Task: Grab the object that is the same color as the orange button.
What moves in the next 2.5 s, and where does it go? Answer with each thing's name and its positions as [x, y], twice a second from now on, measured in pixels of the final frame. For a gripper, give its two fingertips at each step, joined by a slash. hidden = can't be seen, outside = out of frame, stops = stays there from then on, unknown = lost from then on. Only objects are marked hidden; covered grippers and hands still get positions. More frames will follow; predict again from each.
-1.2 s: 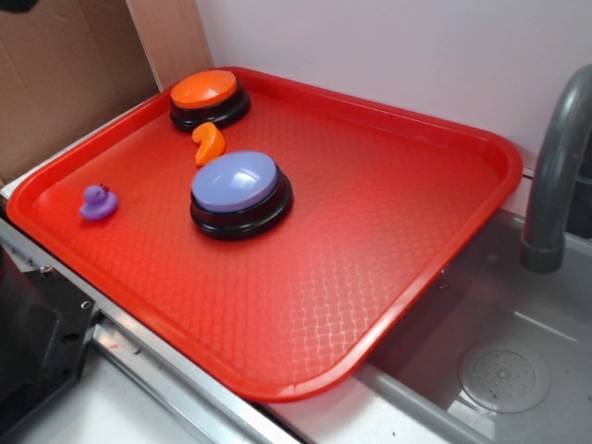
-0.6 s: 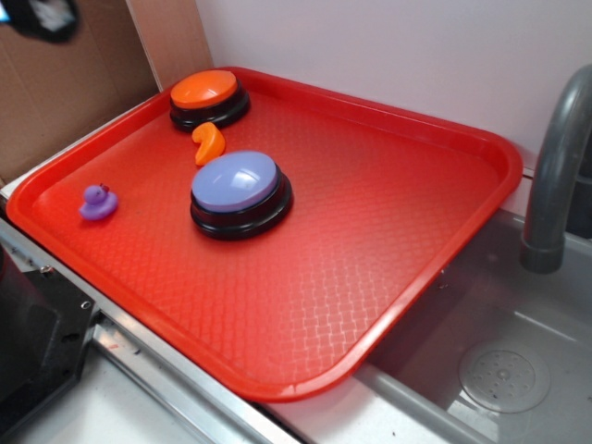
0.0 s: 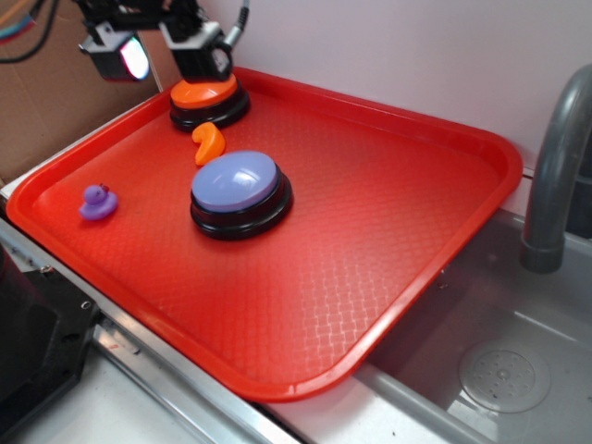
orange curved toy: [209, 143] [209, 143] [209, 143] [209, 135] [208, 121] [208, 110]
robot's right gripper: [136, 81]/[202, 80] [171, 125]/[232, 115] [185, 161]/[243, 152] [199, 158]/[234, 152] [201, 158]/[233, 152] [216, 111]/[249, 111]

